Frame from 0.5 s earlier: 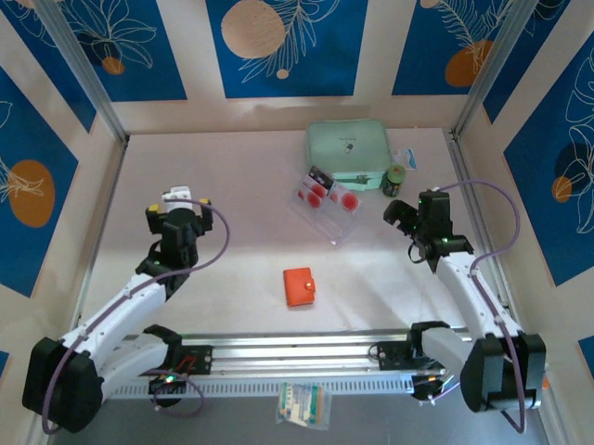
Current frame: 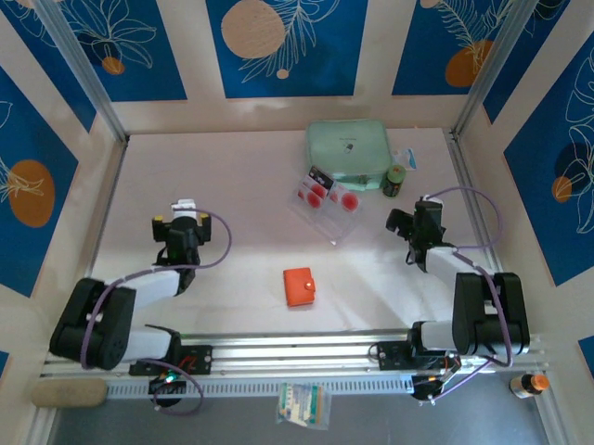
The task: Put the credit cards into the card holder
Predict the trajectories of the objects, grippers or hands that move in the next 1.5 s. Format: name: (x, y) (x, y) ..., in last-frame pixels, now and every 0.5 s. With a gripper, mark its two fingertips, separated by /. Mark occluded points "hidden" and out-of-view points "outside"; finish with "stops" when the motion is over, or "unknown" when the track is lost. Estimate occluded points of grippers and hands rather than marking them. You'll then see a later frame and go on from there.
robot's left gripper: (162, 218)/(197, 216) (173, 215)/(205, 216) (174, 210)/(206, 212) (174, 210)/(206, 212)
robot's right gripper: (399, 217)/(429, 228) (383, 216)/(412, 219) (377, 203)/(406, 203) (376, 204)/(406, 203)

